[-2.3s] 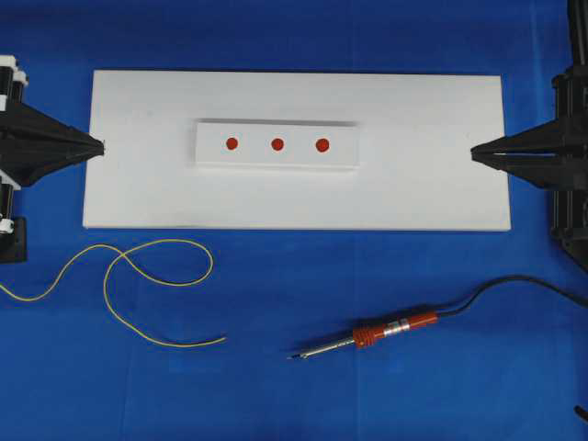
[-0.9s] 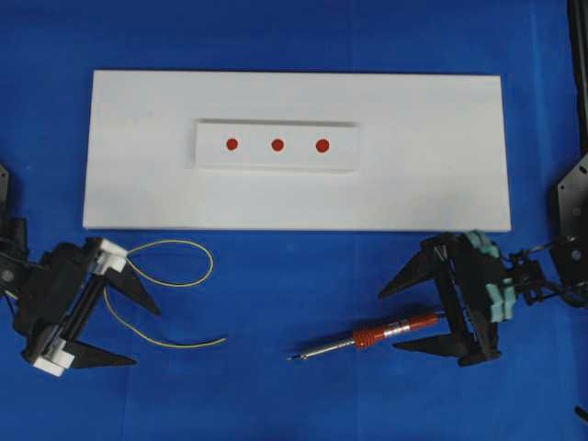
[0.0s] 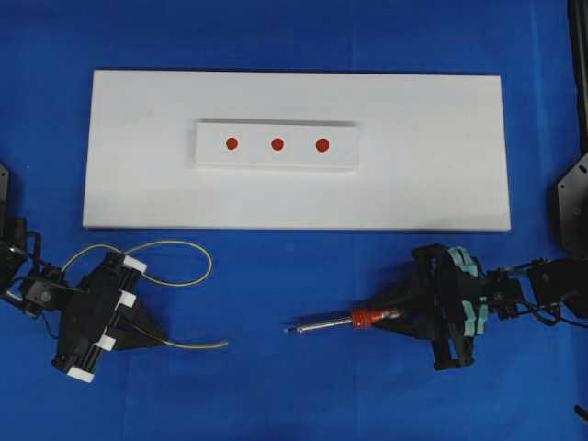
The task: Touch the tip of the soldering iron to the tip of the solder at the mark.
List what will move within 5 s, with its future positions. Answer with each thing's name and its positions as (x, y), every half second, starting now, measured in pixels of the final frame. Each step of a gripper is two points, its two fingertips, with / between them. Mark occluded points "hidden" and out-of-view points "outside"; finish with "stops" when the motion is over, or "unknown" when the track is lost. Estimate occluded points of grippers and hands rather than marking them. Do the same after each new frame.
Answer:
red soldering iron: (371, 318) (378, 319) (385, 320) (376, 265) (364, 198) (359, 177) (355, 156) (351, 139) (351, 139) (344, 139) (319, 145)
yellow solder wire: (125, 284) (124, 285) (123, 286) (126, 264) (129, 235) (127, 229) (125, 223) (123, 218) stops
robot's left gripper: (155, 341)/(150, 349) (161, 343)/(159, 348) (150, 344)/(147, 350) (152, 320)/(150, 326) (180, 212)/(181, 217) (177, 166)/(179, 170) (180, 165)/(181, 170) (183, 172)/(184, 177) stops
robot's right gripper: (385, 329)/(383, 315) (384, 331)/(383, 324) (396, 330)/(394, 322) (397, 311)/(396, 303) (371, 206)/(372, 199) (364, 150)/(366, 143) (357, 150)/(359, 143) (356, 150)/(359, 143) (357, 149)/(359, 142) (349, 148)/(351, 141) (320, 149)/(322, 142)

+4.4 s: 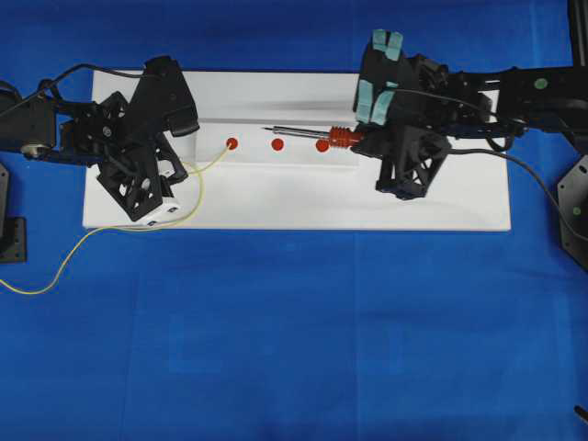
red soldering iron: (348, 138) (323, 144) (310, 148) (310, 148) (310, 148) (310, 148) (310, 148) (310, 148) (312, 146) (338, 142) (368, 139)
yellow solder wire: (123, 218) (123, 218) (123, 218) (123, 218) (123, 218) (123, 218) (123, 218) (118, 216) (109, 212) stops
robot's left gripper: (185, 173)/(187, 178) (185, 174)/(187, 178) (185, 174)/(187, 178) (185, 174)/(187, 179) (185, 175)/(187, 180) (184, 176)/(186, 180) (185, 176)/(187, 180) (172, 172)/(174, 177) (136, 176)/(138, 181) stops
robot's right gripper: (354, 149)/(357, 142) (325, 148)/(327, 141) (315, 156)/(317, 149) (317, 156)/(319, 148) (315, 155)/(317, 148) (316, 155)/(318, 148) (316, 156)/(318, 149) (316, 156)/(318, 149) (316, 156)/(318, 149) (342, 148)/(344, 140) (376, 150)/(378, 143)

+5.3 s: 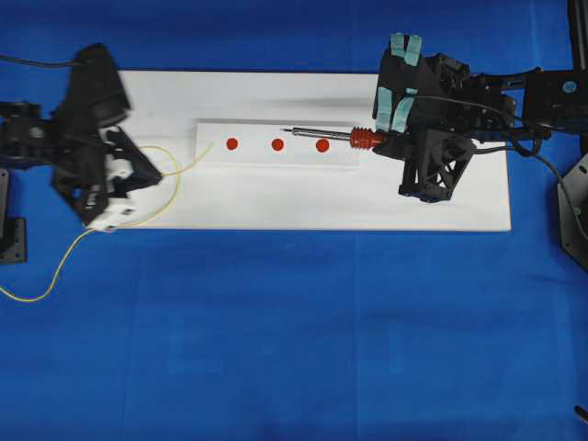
red soldering iron: (369, 139) (369, 139) (368, 143) (366, 148) (356, 152) stops
yellow solder wire: (111, 210) (128, 217) (130, 218) (131, 219) (131, 219) (131, 219) (131, 219) (131, 219) (131, 219) (131, 219) (127, 214)
robot's left gripper: (158, 175)/(160, 179) (224, 179)/(226, 183) (235, 176)/(237, 181) (235, 181)/(238, 185) (235, 181)/(237, 185) (235, 181)/(237, 185) (235, 182)/(237, 186) (235, 181)/(237, 186) (236, 181)/(238, 185) (236, 181)/(238, 185) (220, 173)/(222, 177)
robot's right gripper: (376, 150)/(379, 143) (377, 150)/(379, 142) (380, 152)/(382, 145) (373, 157)/(375, 150) (364, 159)/(366, 152) stops

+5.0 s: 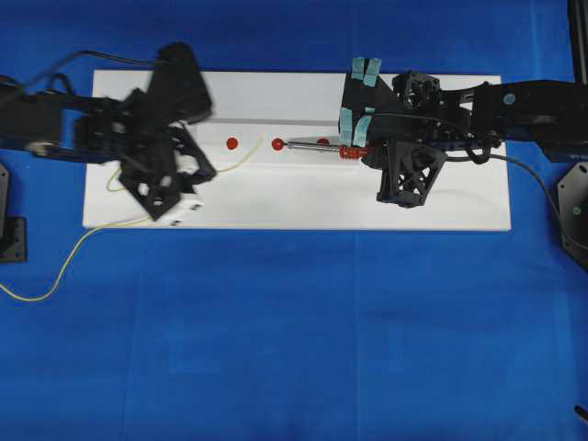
red soldering iron: (356, 152) (360, 151) (409, 148) (420, 148) (421, 146) (420, 147) (416, 150) (408, 152) (402, 153) stops
yellow solder wire: (127, 214) (120, 210) (120, 210) (125, 211) (147, 211) (152, 211) stops
robot's left gripper: (217, 172)/(219, 176) (193, 167)/(195, 172) (193, 166)/(195, 171) (210, 166)/(212, 171) (275, 175)/(277, 180) (282, 179)/(284, 184) stops
robot's right gripper: (365, 160)/(367, 153) (367, 159)/(369, 152) (419, 158)/(421, 151) (427, 159)/(429, 151) (427, 156)/(430, 149) (427, 157)/(429, 150) (422, 162)/(424, 155) (410, 163)/(412, 156) stops

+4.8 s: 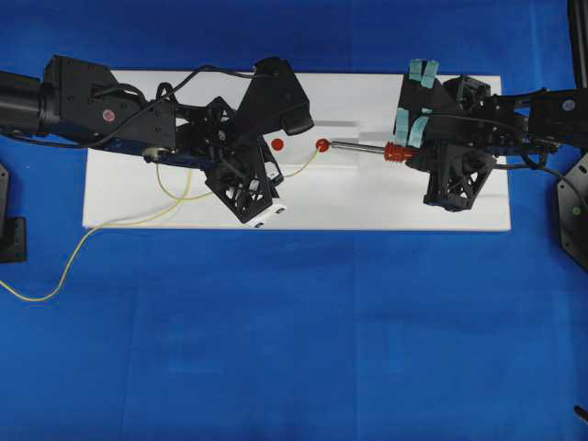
red soldering iron: (402, 153) (402, 153) (402, 153) (402, 153) (406, 151) (429, 140) (429, 173) (412, 238) (395, 304) (386, 344) (386, 353)
yellow solder wire: (153, 210) (153, 210) (146, 211) (139, 211) (132, 211) (126, 210) (126, 227) (129, 259) (132, 290) (134, 303) (134, 303)
robot's left gripper: (283, 177)/(286, 181) (283, 177)/(286, 182) (283, 177)/(286, 181) (272, 171)/(274, 176) (228, 167)/(230, 171) (208, 165)/(210, 170) (207, 178)/(209, 183) (189, 306)/(189, 312) (191, 357)/(190, 363) (191, 361)/(189, 366) (193, 350)/(175, 412)
robot's right gripper: (410, 163)/(412, 156) (410, 163)/(412, 156) (410, 163)/(412, 156) (410, 163)/(412, 156) (409, 163)/(411, 156) (430, 150)/(433, 143) (439, 159)/(441, 152) (437, 286)/(435, 277) (407, 329)/(405, 321) (393, 354)/(391, 346) (393, 383)/(380, 326)

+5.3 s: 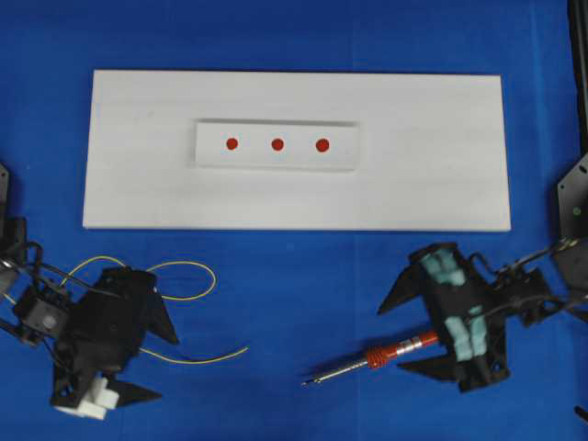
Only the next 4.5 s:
robot's left gripper: (177, 339)/(156, 403) (159, 231)/(141, 297) (90, 171)/(74, 239) (80, 172)/(68, 235) stops
robot's right gripper: (401, 373)/(385, 312) (437, 263)/(426, 195) (486, 204)/(486, 139) (475, 219)/(474, 160) stops

